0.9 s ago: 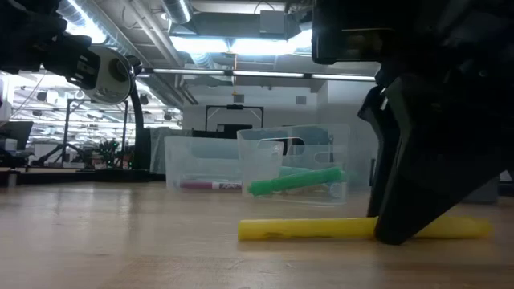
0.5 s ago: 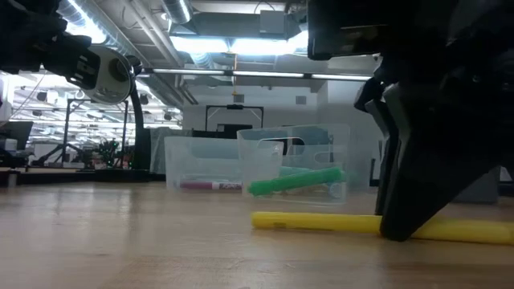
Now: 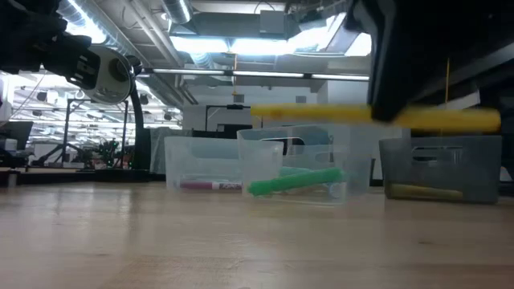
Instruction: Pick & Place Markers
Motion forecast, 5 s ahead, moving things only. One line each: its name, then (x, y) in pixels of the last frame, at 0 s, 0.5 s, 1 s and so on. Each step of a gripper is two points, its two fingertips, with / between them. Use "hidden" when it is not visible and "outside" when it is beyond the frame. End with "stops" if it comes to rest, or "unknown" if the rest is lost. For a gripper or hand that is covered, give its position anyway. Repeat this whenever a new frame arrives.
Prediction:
yellow marker: (376, 116) (368, 29) (375, 13) (381, 1) hidden hidden (436, 35) (427, 47) (424, 58) (431, 77) (440, 110)
robot's right gripper: (368, 121)/(365, 121) (362, 29)/(360, 32) outside outside outside (416, 24)/(416, 25) (438, 33)/(439, 34) (422, 45)/(425, 46) (425, 58)/(429, 58) (422, 72)/(426, 72) (431, 112)/(434, 112)

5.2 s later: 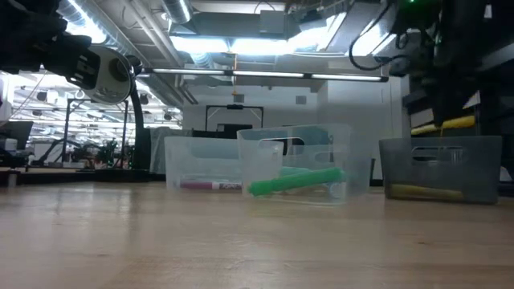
yellow marker: (443, 125) (435, 185) (434, 193) stops
robot's right gripper: (441, 125)/(444, 125) (435, 146)/(436, 146) (432, 146)/(434, 146) (430, 147)/(430, 147) (365, 39)/(364, 41) outside outside (452, 13)/(449, 15) (428, 78)/(426, 79) (422, 82)/(420, 83) (422, 81)/(420, 82)

